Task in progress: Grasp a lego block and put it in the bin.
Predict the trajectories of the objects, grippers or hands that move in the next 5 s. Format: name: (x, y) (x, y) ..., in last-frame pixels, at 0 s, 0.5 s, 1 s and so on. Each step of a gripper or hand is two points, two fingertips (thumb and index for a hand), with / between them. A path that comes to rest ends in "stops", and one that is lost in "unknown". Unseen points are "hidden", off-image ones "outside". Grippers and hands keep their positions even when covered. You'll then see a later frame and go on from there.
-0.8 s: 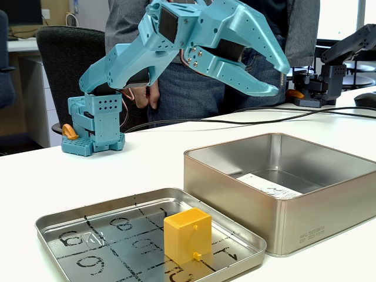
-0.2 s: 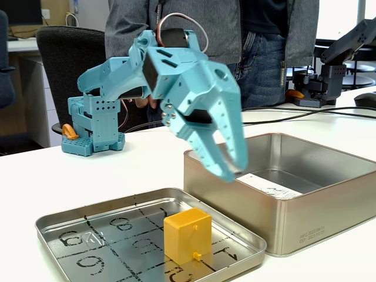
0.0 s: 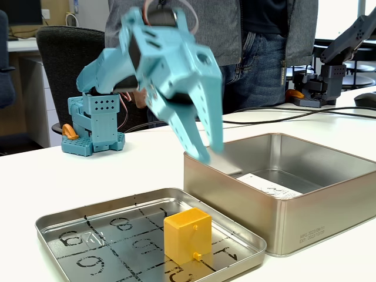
yellow lego block: (187, 236) (187, 236) (187, 236) (187, 236) (192, 236) (233, 196) (298, 130) (271, 180) (259, 189) (269, 192) (272, 193)
teal robot gripper: (207, 162)/(219, 151) (173, 170)/(189, 162) (166, 201)/(199, 195) (165, 224)/(205, 222) (174, 228)/(204, 231) (218, 192)/(243, 189) (281, 134)/(309, 120) (251, 175)/(282, 178) (233, 185)/(271, 193) (241, 165)/(277, 144) (190, 189)/(205, 175)
human hand: (153, 107)/(141, 107) outside outside outside outside outside (153, 109)/(143, 109) (155, 109)/(143, 109) (156, 109)/(144, 109) (155, 109)/(144, 108) (232, 64)/(221, 71)

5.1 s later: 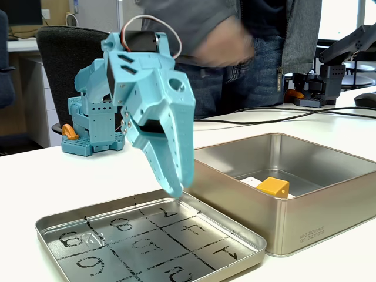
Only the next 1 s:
teal robot gripper: (177, 196)/(187, 186) (197, 199)/(208, 189) (204, 205)/(215, 195)
human hand: (251, 53)/(241, 62) (352, 27)/(343, 31) (346, 83)/(354, 84)

